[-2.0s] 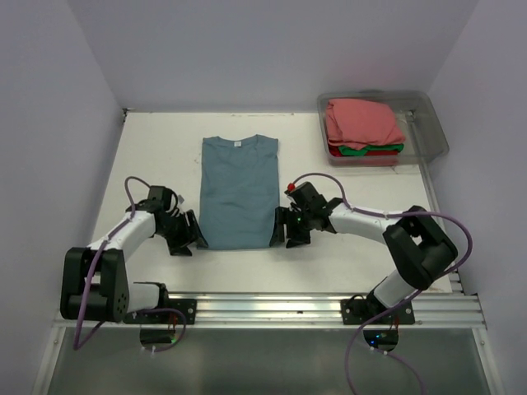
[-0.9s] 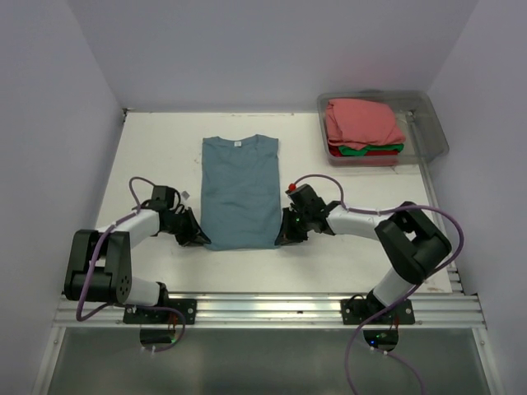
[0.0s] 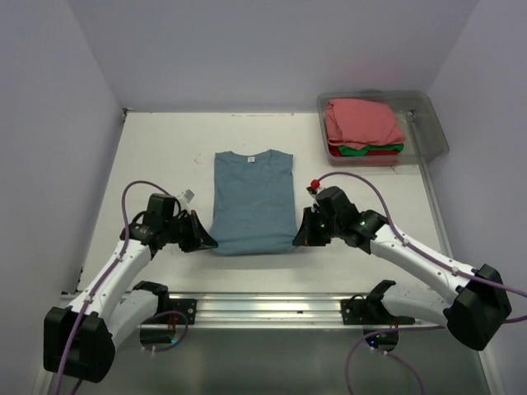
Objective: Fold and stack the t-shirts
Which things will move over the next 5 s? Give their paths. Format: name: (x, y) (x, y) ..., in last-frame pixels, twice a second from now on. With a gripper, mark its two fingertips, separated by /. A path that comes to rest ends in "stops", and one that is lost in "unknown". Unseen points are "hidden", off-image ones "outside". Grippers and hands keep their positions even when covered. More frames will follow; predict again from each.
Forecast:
blue t-shirt: (254, 203) (253, 193) (253, 183) (251, 173) (249, 165) (249, 165) (248, 166) (253, 185) (257, 200) stops
robot's left gripper: (216, 245)/(216, 244) (218, 204)/(218, 204) (220, 173)/(220, 173) (222, 153)/(223, 152) (207, 132)/(220, 122) (231, 145)/(234, 142) (240, 174)/(241, 172) (236, 198)/(238, 196) (238, 199)/(240, 198) (248, 177)/(250, 177) (231, 185)/(232, 184)
robot's right gripper: (295, 242)/(295, 242) (288, 197)/(288, 197) (289, 168)/(289, 168) (283, 154)/(283, 154) (280, 138)/(305, 140) (264, 148)/(264, 148) (257, 177)/(257, 177) (269, 194)/(269, 194) (274, 205)/(274, 205) (281, 168)/(281, 168) (289, 178)/(289, 178)

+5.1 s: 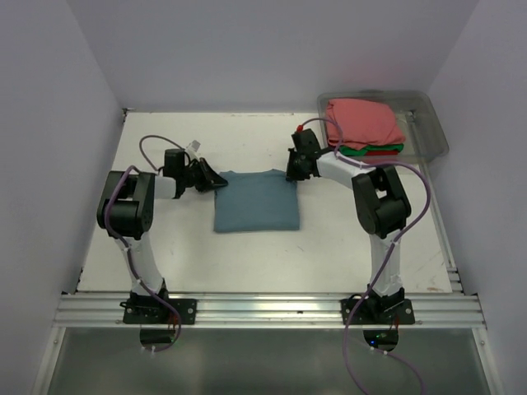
blue t-shirt: (257, 202) (257, 202) (257, 202) (257, 202) (257, 202) (253, 200) (242, 193) (233, 186) stops
robot's left gripper: (226, 183)/(227, 182) (213, 156)/(227, 150) (247, 196)/(249, 196) (271, 202)/(271, 202) (261, 193)/(261, 193) (239, 197)/(239, 197) (197, 213)/(208, 210) (176, 226)/(200, 214) (189, 194)/(209, 180) (205, 185)/(220, 176) (221, 188)/(221, 188)
robot's right gripper: (288, 178)/(288, 178) (285, 151)/(298, 152) (309, 178)/(310, 178) (305, 185)/(324, 187) (287, 201)/(300, 205) (284, 199)/(289, 201) (265, 181)/(266, 181) (261, 179)/(262, 179) (262, 180)/(264, 181) (263, 182)/(264, 182) (257, 179)/(267, 180)

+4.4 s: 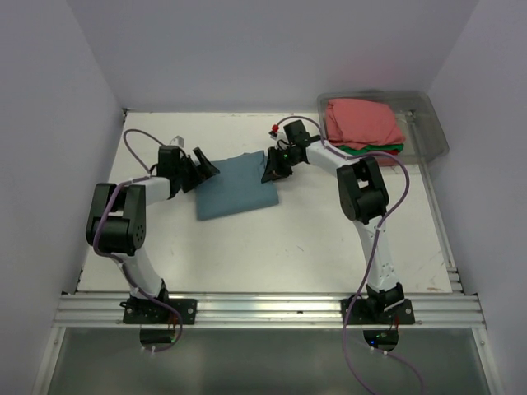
blue t-shirt: (235, 186) (234, 185) (231, 183) (194, 165) (163, 142) (147, 142) (133, 143) (136, 133) (139, 131) stops
robot's left gripper: (201, 184)/(219, 173) (220, 188)/(221, 187) (212, 177)/(212, 176) (169, 169)/(170, 168) (141, 147)/(141, 146) (130, 153)/(130, 152) (113, 151)/(113, 151) (119, 144)/(119, 143) (130, 151)/(126, 129) (111, 127)/(108, 101) (146, 132)/(146, 132)
robot's right gripper: (263, 182)/(264, 182) (263, 181)/(264, 181) (259, 166)/(279, 166) (277, 166)/(298, 164) (285, 181)/(307, 180) (285, 181)/(308, 180) (281, 182)/(304, 181) (281, 182)/(304, 181) (281, 189)/(304, 187) (283, 193)/(305, 191) (294, 194)/(294, 194)

